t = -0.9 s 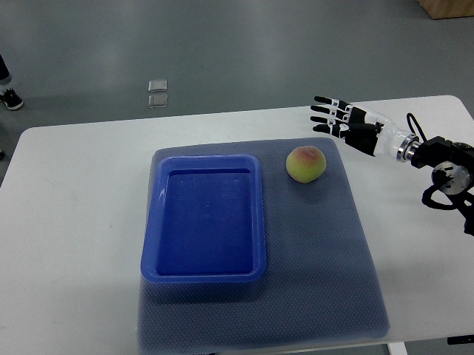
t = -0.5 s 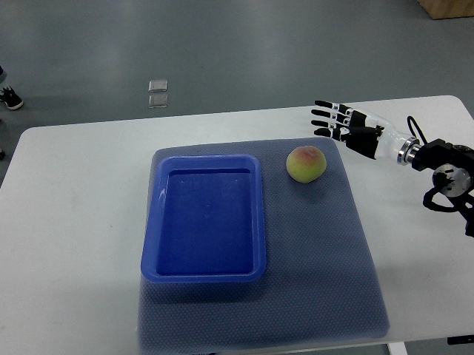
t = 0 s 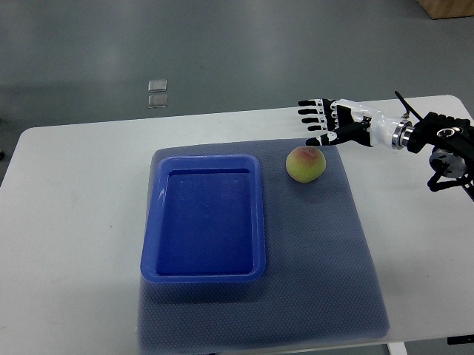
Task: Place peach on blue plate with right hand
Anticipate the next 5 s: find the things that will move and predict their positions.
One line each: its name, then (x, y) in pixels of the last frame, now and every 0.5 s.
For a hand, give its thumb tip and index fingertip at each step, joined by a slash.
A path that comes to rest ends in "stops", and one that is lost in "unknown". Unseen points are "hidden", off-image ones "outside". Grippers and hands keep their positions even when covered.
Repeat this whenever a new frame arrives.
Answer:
yellow-red peach: (306, 164) (306, 164) (306, 164) (306, 164) (304, 163) (297, 154) (222, 162) (197, 190) (194, 213) stops
black and white five-fingered robot hand: (307, 143)/(298, 104) (306, 171)/(278, 130) (310, 180)/(281, 140) (310, 183)/(280, 144) (306, 180)/(283, 149) (299, 171)/(278, 143) (228, 180)/(199, 151) (205, 209)/(174, 182) (207, 227)/(168, 196) (213, 198)/(180, 152) (264, 150)/(244, 109)

